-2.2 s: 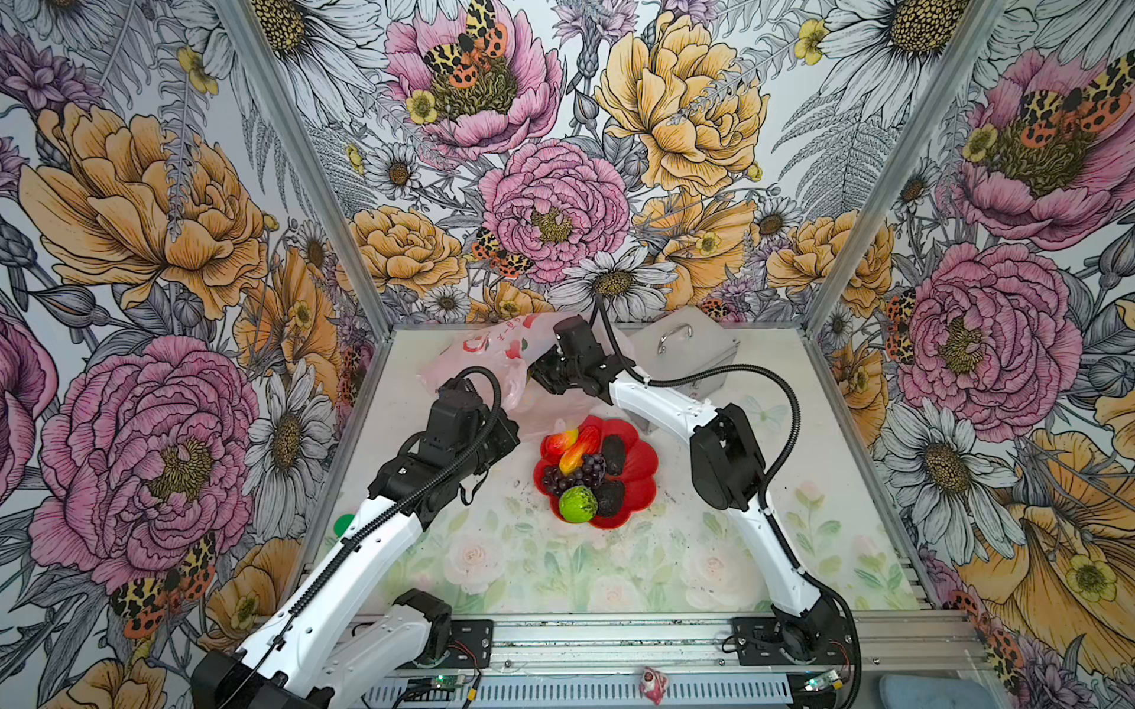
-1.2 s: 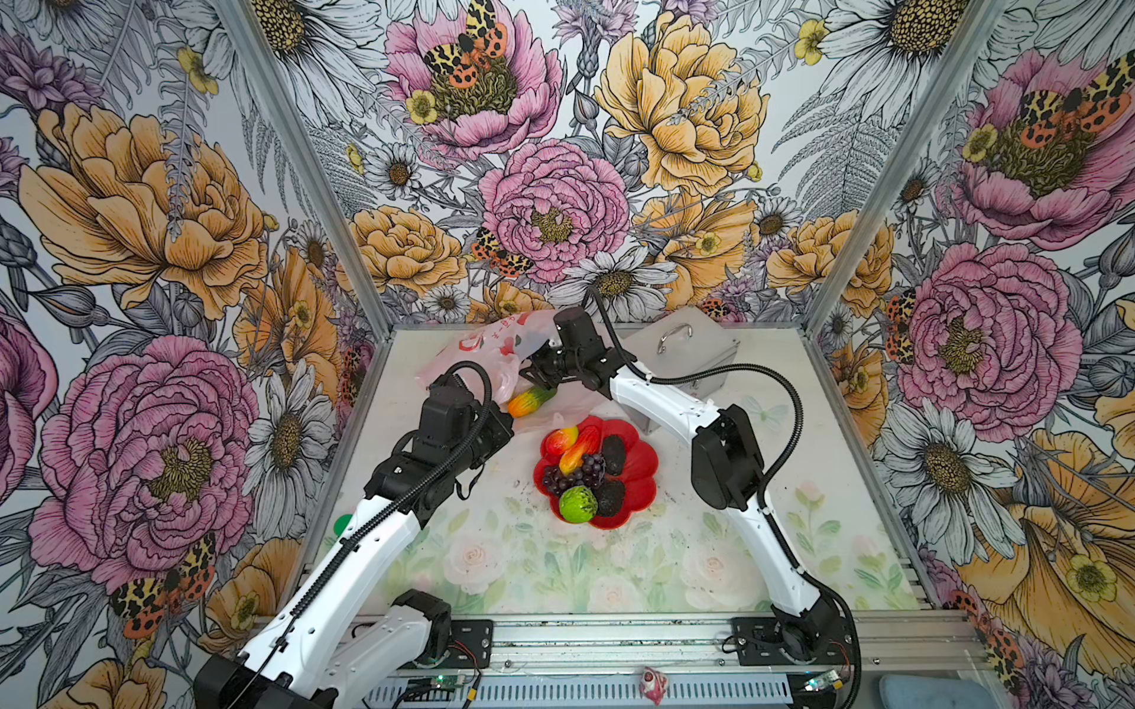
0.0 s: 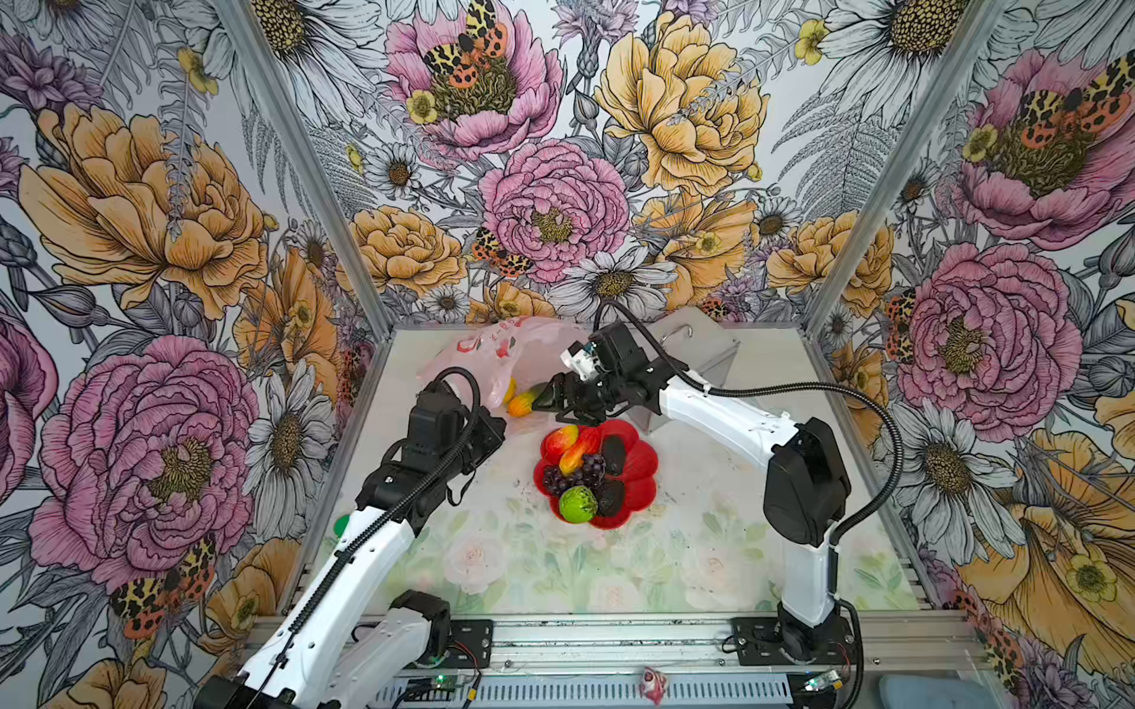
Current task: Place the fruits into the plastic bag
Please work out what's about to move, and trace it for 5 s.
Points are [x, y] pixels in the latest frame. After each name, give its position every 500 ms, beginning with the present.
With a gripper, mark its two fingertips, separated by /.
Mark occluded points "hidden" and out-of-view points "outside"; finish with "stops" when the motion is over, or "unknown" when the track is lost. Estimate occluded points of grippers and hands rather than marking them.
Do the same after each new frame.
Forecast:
bumpy green fruit: [578, 505] [578, 505] [578, 505] [578, 505] [578, 505] [578, 505] [578, 503] [580, 480] [564, 430] [532, 403] [529, 410]
robot's right gripper: [534, 407]/[557, 418] [552, 437]/[585, 441] [563, 475]/[599, 466] [561, 505]/[596, 486] [559, 511]/[595, 489] [564, 510]/[595, 490] [567, 509]/[593, 492] [570, 491]/[596, 477] [549, 417]/[576, 411] [516, 401]/[542, 399] [515, 409]/[541, 411]

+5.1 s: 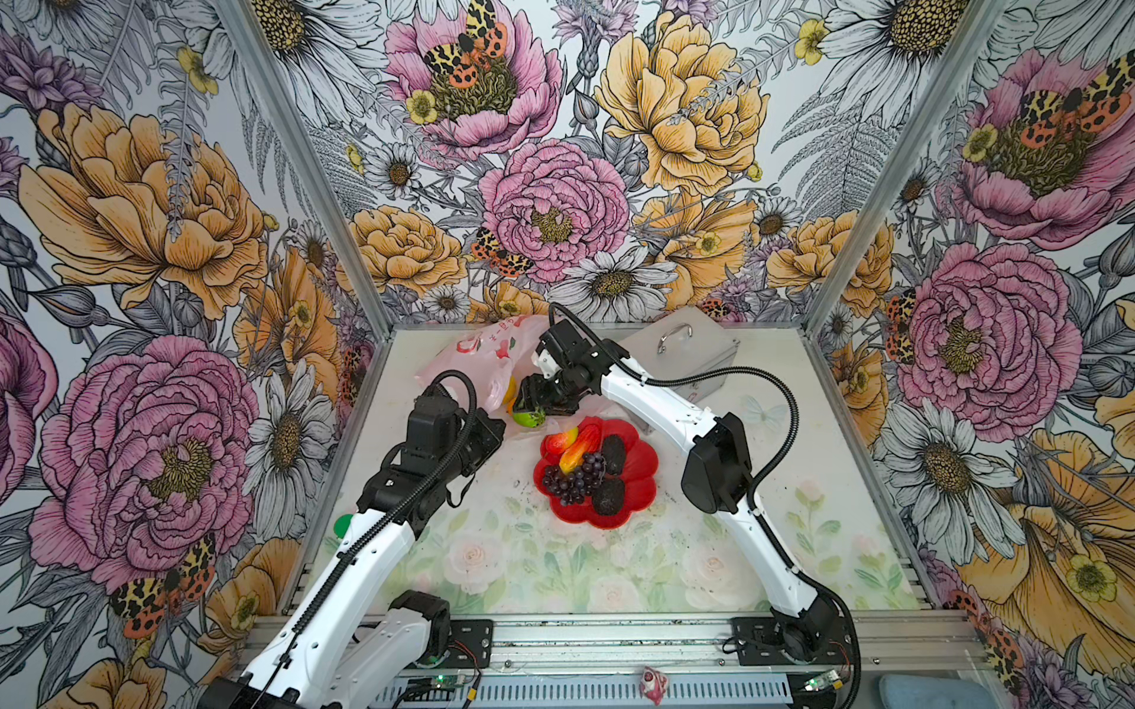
dark round avocado: [608, 498] [608, 498] [608, 498] [608, 498] [608, 498] [607, 496] [606, 491] [594, 469] [567, 432] [539, 396] [527, 381]
robot's right gripper: [517, 408]/[542, 411] [509, 393]/[540, 398] [523, 390]/[562, 390] [591, 476]/[631, 460] [596, 503]/[633, 483] [596, 507]/[629, 486] [596, 507]/[623, 490] [595, 467]/[625, 458] [542, 402]/[571, 403] [516, 385]/[542, 396] [515, 363]/[541, 380]

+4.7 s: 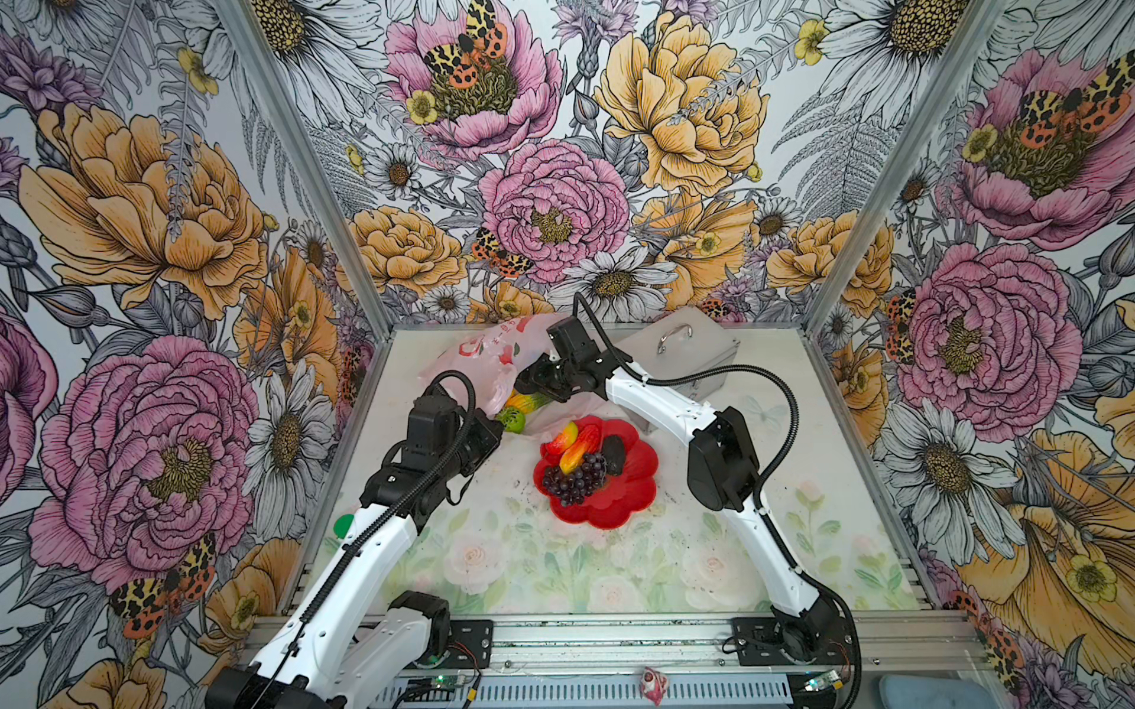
dark oblong avocado: [614, 454] [614, 454] [614, 454] [614, 454] [614, 454] [614, 454] [614, 454] [615, 454] [620, 449] [621, 428] [583, 394]
robot's right gripper: [514, 374]/[539, 387] [513, 358]/[542, 378] [510, 367]/[542, 382] [527, 423]/[565, 416] [601, 440]/[634, 439] [609, 443]/[635, 446] [607, 444]/[632, 448] [601, 451]/[626, 453] [609, 449]/[630, 450] [612, 423]/[633, 425] [577, 371]/[596, 378]

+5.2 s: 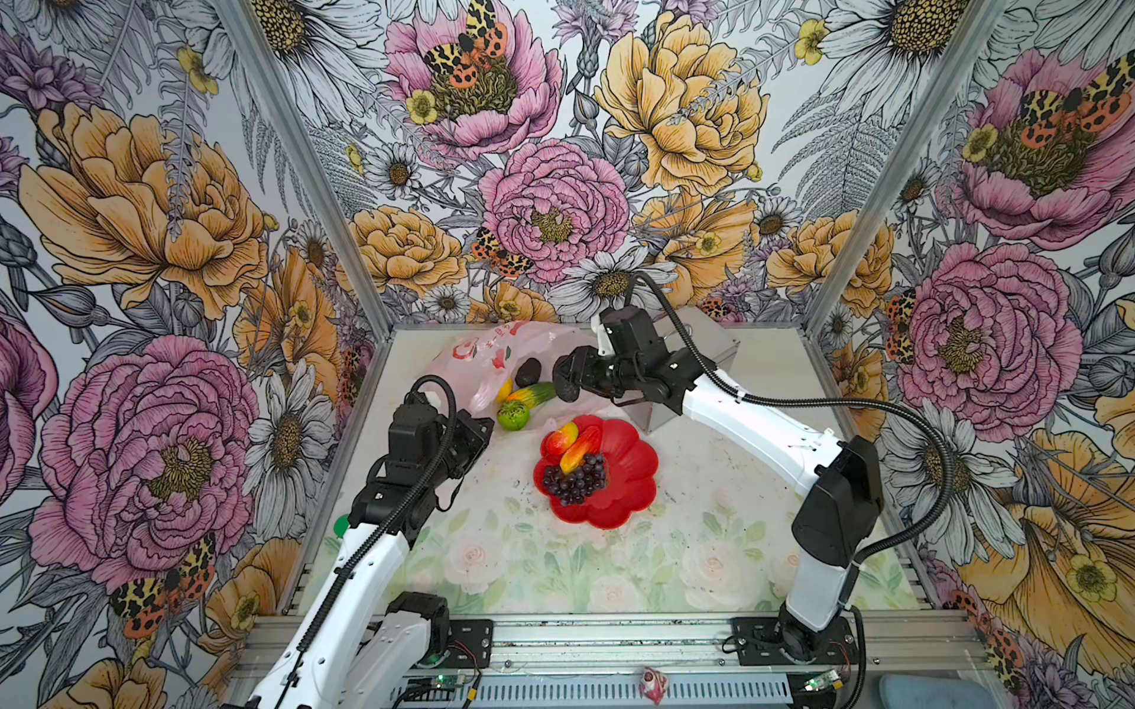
dark oblong avocado: [566, 379] [533, 387] [517, 384] stops
robot's right gripper: [556, 371]/[575, 378] [521, 381]/[537, 389] [505, 364]/[524, 379] [502, 355]/[526, 373] [510, 373]/[537, 384] [556, 421]/[582, 424] [570, 439]/[591, 442] [561, 427]/[581, 430] [560, 429]/[581, 431] stops

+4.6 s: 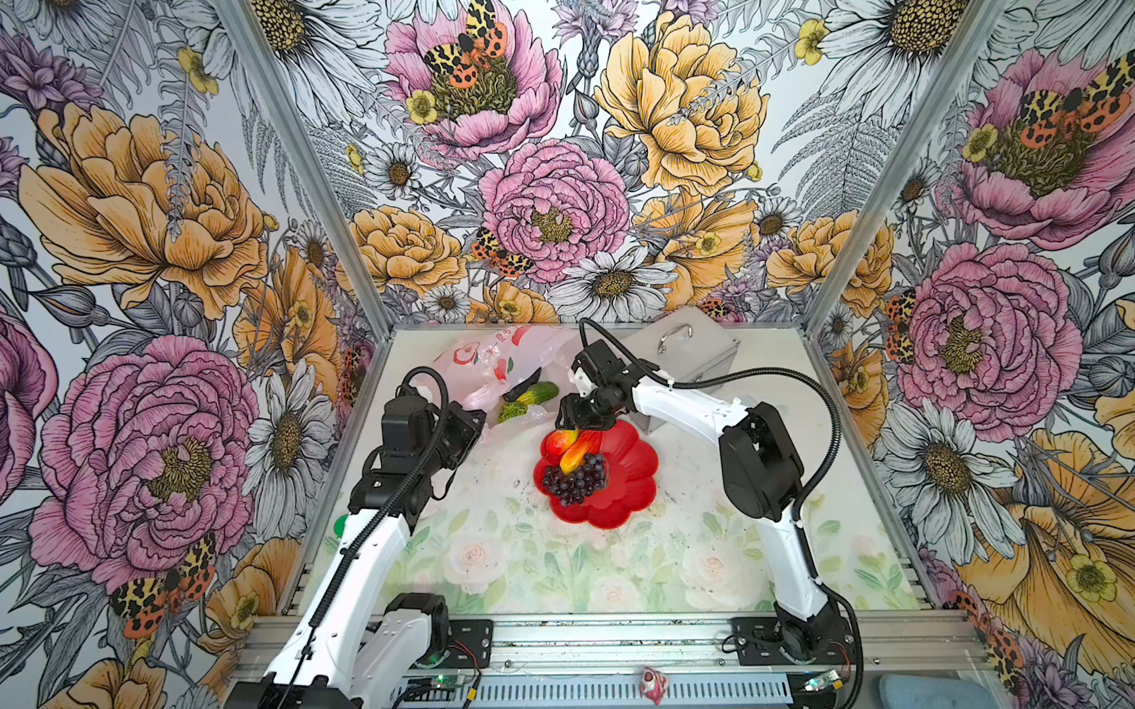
red-yellow pear-shaped fruit: [560, 443] [560, 443] [562, 442] [581, 440] [589, 424] [556, 393] [533, 370] hidden hidden hidden hidden
robot's right gripper: [557, 426]/[579, 426] [552, 434]/[575, 434] [555, 434]/[572, 434] [571, 429]/[588, 429] [591, 420]/[609, 424] [551, 372]/[567, 379] [526, 358]/[539, 369] [515, 345]/[529, 360] [507, 345]/[522, 359] [510, 355]/[529, 363] [562, 391]/[603, 384]

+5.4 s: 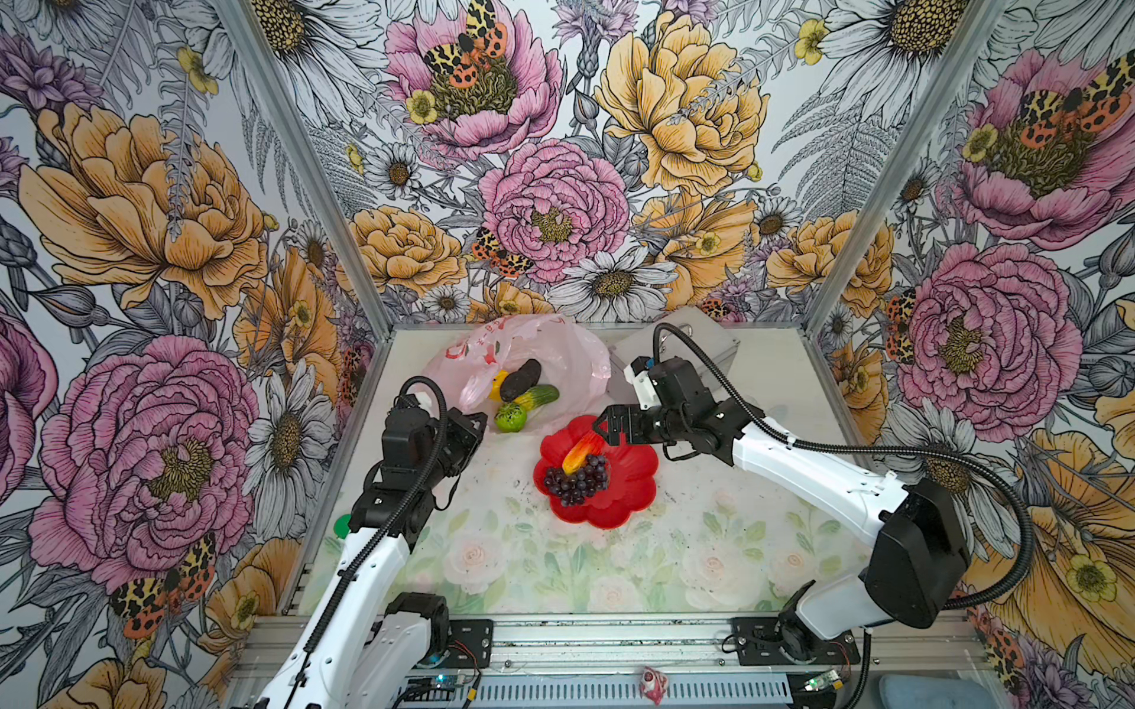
orange mango: [576, 457] [576, 457] [576, 457] [576, 457] [576, 457] [576, 456] [578, 447] [579, 439] [603, 443] [616, 433] [621, 424]
robot's right gripper: [594, 426]/[632, 425] [597, 442]/[625, 449] [593, 431]/[616, 441] [581, 436]/[605, 444] [577, 436]/[604, 443] [574, 436]/[600, 442] [575, 437]/[595, 441] [575, 417]/[590, 421] [603, 420]/[617, 425] [622, 408]/[637, 414] [617, 383]/[630, 390]

